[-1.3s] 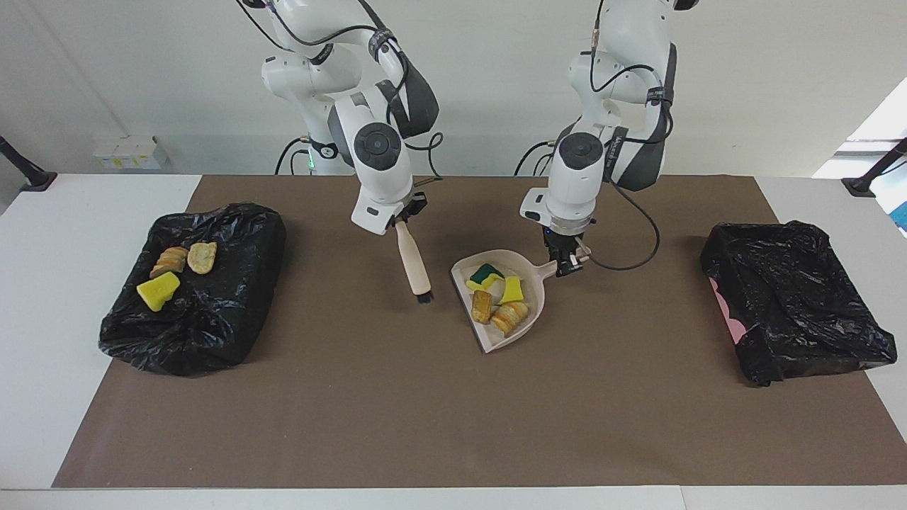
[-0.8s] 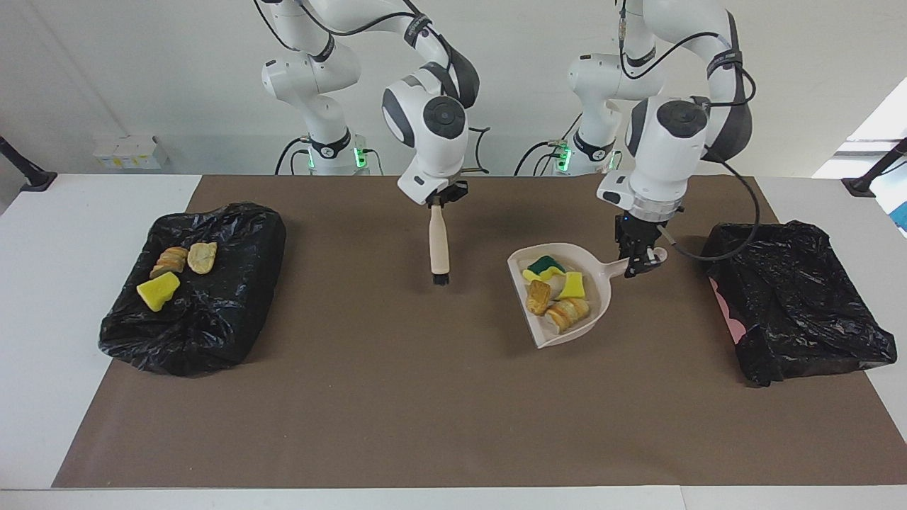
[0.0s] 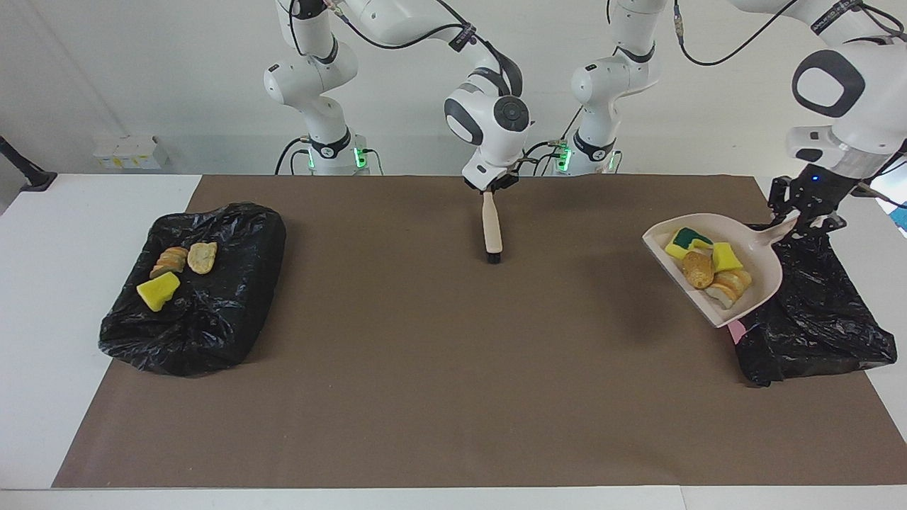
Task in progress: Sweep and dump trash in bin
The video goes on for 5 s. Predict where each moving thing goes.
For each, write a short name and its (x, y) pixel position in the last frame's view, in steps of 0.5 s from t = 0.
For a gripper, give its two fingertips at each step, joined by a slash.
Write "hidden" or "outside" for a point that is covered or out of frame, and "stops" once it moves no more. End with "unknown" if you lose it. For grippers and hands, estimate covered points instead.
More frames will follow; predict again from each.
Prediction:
beige dustpan: (717, 265) (783, 245) (820, 251) (852, 257) (866, 257) (864, 256) (802, 282) (705, 319) (623, 329) (539, 349) (502, 355)
green and yellow sponge piece: (687, 244) (751, 225) (790, 232) (818, 239) (803, 250) (779, 262) hidden (779, 262) stops
yellow sponge piece: (726, 256) (791, 237) (832, 242) (859, 250) (832, 263) (806, 269) hidden (809, 272) stops
small golden bread piece: (697, 266) (766, 246) (799, 256) (812, 267) (753, 281) (753, 281) hidden (753, 281) stops
striped croissant piece: (728, 286) (799, 265) (835, 271) (856, 280) (821, 297) (826, 303) hidden (826, 303) stops
robot's left gripper: (773, 231)/(785, 242) (847, 206)/(861, 216) outside outside outside outside (872, 227)/(888, 237) (741, 257)/(758, 265) (637, 264)/(653, 269) (531, 284)/(546, 286) (494, 293)/(509, 295)
robot's right gripper: (482, 192)/(491, 192) (470, 196)/(503, 196) (431, 210)/(470, 211) (373, 227)/(415, 225) (304, 235)/(350, 233) (246, 227)/(295, 225) (201, 198)/(253, 199) (194, 180)/(247, 181) stops

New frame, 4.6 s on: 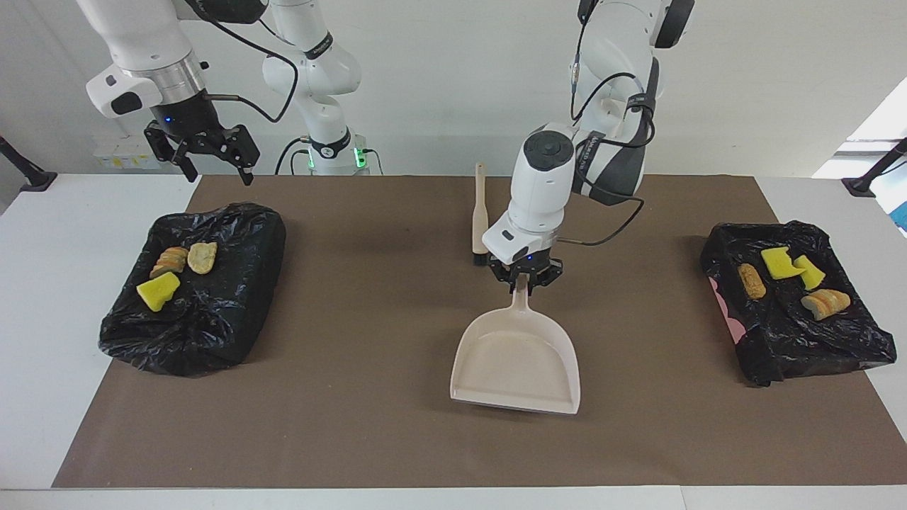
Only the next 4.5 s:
beige dustpan: (516, 354) (497, 356) (485, 356) stops
robot's left gripper: (512, 291)/(527, 292) (491, 295)/(505, 296) (476, 300)/(490, 300) (475, 299)/(497, 300) (502, 290)/(537, 289) (592, 251)/(638, 254) (654, 215)/(705, 219) (698, 181)/(751, 185) (695, 178)/(747, 181) (695, 172)/(747, 173)

